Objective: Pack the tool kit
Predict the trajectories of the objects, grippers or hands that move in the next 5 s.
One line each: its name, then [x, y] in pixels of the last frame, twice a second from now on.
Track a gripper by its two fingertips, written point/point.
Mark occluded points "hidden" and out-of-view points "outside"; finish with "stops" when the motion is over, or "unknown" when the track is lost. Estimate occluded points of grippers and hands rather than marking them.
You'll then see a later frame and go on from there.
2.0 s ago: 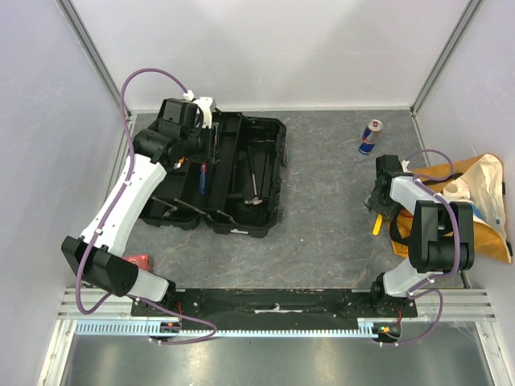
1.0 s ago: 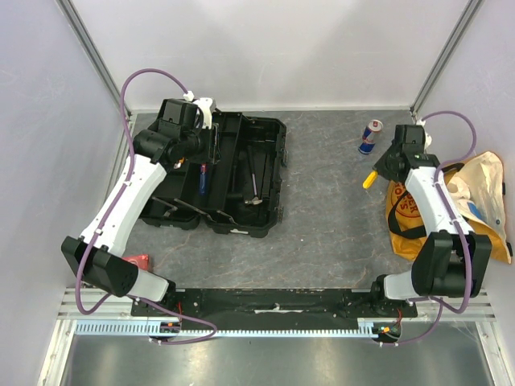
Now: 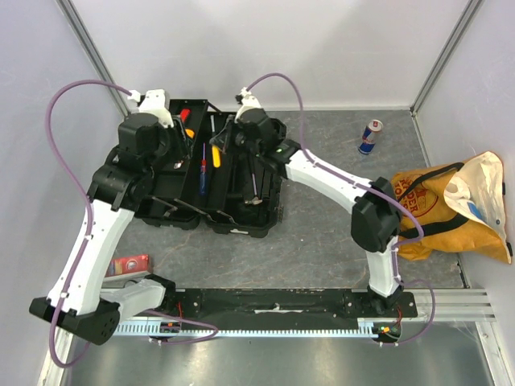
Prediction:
yellow-handled screwdriver: [215, 146] [205, 154] [207, 160] [208, 164] [208, 165] [208, 165] [211, 165] [217, 165] [221, 164] stops
black plastic toolbox: [211, 169] [211, 169] [211, 169] [211, 169] [211, 169] [211, 169] [218, 168] [230, 166] stops
robot's left gripper: [178, 140]/[191, 139] [175, 139]/[188, 137] [175, 140]/[189, 139] [173, 140]/[190, 138] [155, 141]/[173, 135] [103, 136]/[115, 124] [116, 147]/[127, 137] [146, 160]/[157, 151] [168, 164]/[178, 160] [168, 165]/[172, 163] [163, 153]/[168, 152]
robot's right gripper: [216, 140]/[216, 140] [205, 150]/[205, 150] [208, 152]/[208, 152] [203, 154]/[215, 154] [230, 140]/[245, 140] [271, 161]/[291, 161] [271, 173]/[280, 173] [290, 157]/[294, 158] [290, 156]/[295, 157] [289, 155]/[303, 159] [286, 160]/[298, 164]

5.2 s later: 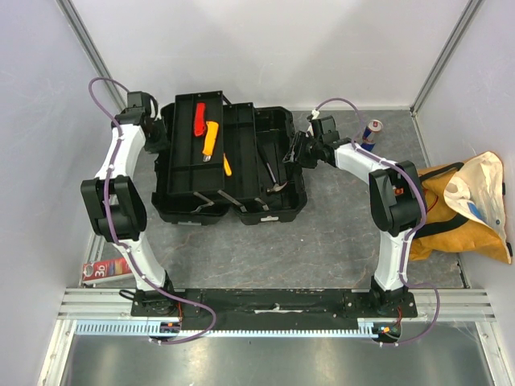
black plastic toolbox: [229, 161] [226, 159] [221, 159] [221, 157] [222, 156] [223, 154] [225, 151] [226, 150] [232, 148] [241, 149] [248, 150]
robot's left gripper: [163, 151]/[168, 149] [161, 145]/[166, 144] [157, 139]/[162, 138] [157, 129]/[163, 129] [163, 115]/[169, 116] [174, 108]/[179, 110] [184, 106]/[189, 108] [191, 106]/[196, 108] [212, 103]/[224, 106] [255, 119]/[268, 123] [251, 122]/[265, 125]
robot's right gripper: [285, 161]/[295, 165] [283, 164]/[291, 167] [277, 166]/[284, 168] [273, 168]/[279, 170] [267, 165]/[273, 167] [266, 165]/[272, 167] [266, 165]/[272, 167] [266, 165]/[272, 167] [267, 165]/[272, 167] [269, 163]/[274, 165] [279, 164]/[284, 166]

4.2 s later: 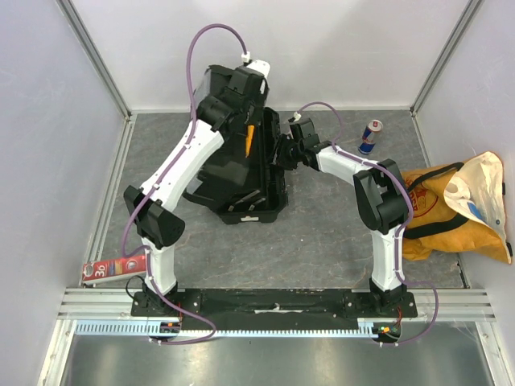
black plastic toolbox: [237, 148] [243, 149] [250, 150] [257, 153] [259, 156] [252, 156] [245, 155] [241, 155] [244, 156] [248, 157] [251, 158]
robot's left gripper: [240, 109]/[254, 113] [253, 123]/[266, 126] [243, 121]/[258, 124] [229, 123]/[244, 124] [214, 127]/[228, 125] [223, 138]/[235, 135] [212, 142]/[224, 138] [212, 143]/[225, 140] [212, 147]/[226, 143] [215, 150]/[228, 145] [219, 154]/[231, 149]
robot's right gripper: [268, 164]/[273, 166] [273, 163]/[279, 166] [281, 158]/[291, 161] [298, 140]/[314, 145] [297, 133]/[317, 139] [273, 151]/[288, 152] [261, 152]/[273, 153] [258, 145]/[276, 150] [286, 148]/[294, 166] [288, 129]/[283, 151] [286, 131]/[280, 153]

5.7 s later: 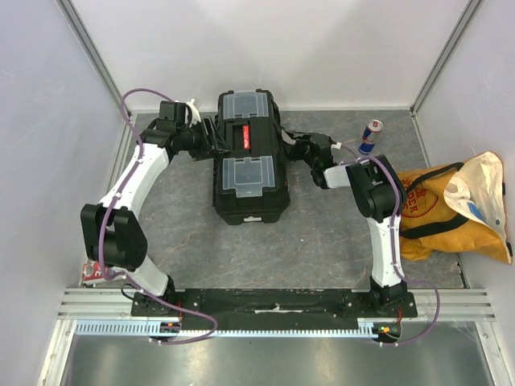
robot's left gripper: [216, 154]/[228, 149] [215, 154]/[227, 149] [212, 154]/[224, 149] [208, 144]/[221, 139] [207, 148]/[220, 142] [207, 149]/[220, 144] [207, 150]/[220, 145] [207, 150]/[220, 145] [207, 150]/[220, 145] [207, 150]/[219, 145] [203, 144]/[217, 139]
robot's right gripper: [286, 131]/[284, 142] [295, 135]/[295, 136] [297, 128]/[297, 128] [296, 123]/[297, 124] [287, 116]/[291, 118] [280, 113]/[287, 116] [275, 111]/[283, 115] [275, 110]/[280, 113] [275, 111]/[279, 112] [276, 122]/[281, 123] [276, 120]/[285, 123]

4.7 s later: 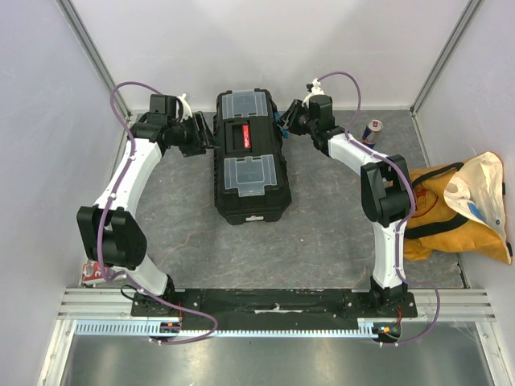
black plastic toolbox: [250, 156] [250, 156] [250, 156] [250, 156] [243, 176] [241, 183] stops
robot's left gripper: [206, 150]/[218, 145] [200, 136]/[214, 131] [215, 146]/[228, 141] [220, 155]/[230, 151] [210, 174]/[221, 171] [194, 151]/[210, 148] [194, 148]/[209, 143] [205, 141]/[219, 136] [212, 141]/[220, 138] [214, 142]/[219, 139] [216, 143]/[221, 140]
robot's right gripper: [276, 123]/[281, 124] [279, 118]/[294, 122] [272, 131]/[289, 135] [268, 155]/[280, 155] [259, 190]/[269, 189] [287, 151]/[300, 154] [298, 154]/[307, 155] [286, 162]/[293, 162] [283, 164]/[285, 164] [282, 163]/[282, 163] [272, 163]/[272, 163]

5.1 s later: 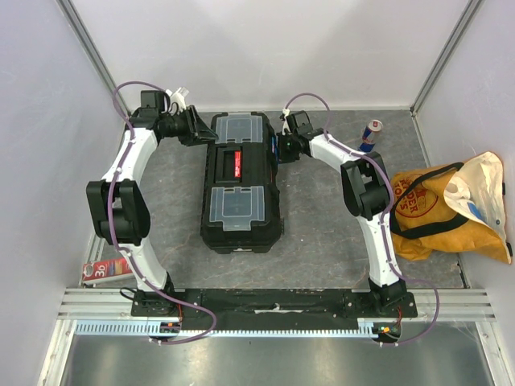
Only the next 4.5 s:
black plastic toolbox: [241, 183] [241, 183] [241, 183] [241, 183] [243, 181] [245, 164] [243, 150] stops
robot's left gripper: [216, 143]/[221, 140] [211, 141]/[218, 136] [202, 141]/[214, 134] [210, 167]/[227, 164] [212, 168]/[227, 167] [215, 150]/[228, 146] [210, 138]/[221, 131] [210, 138]/[222, 131] [215, 138]/[229, 131] [215, 138]/[229, 131]
robot's right gripper: [271, 163]/[271, 163] [278, 162]/[284, 163] [288, 138]/[308, 144] [284, 160]/[303, 165] [287, 175]/[305, 181] [294, 182]/[306, 191] [288, 173]/[295, 192] [288, 166]/[285, 189] [283, 170]/[280, 193] [283, 172]/[282, 194]

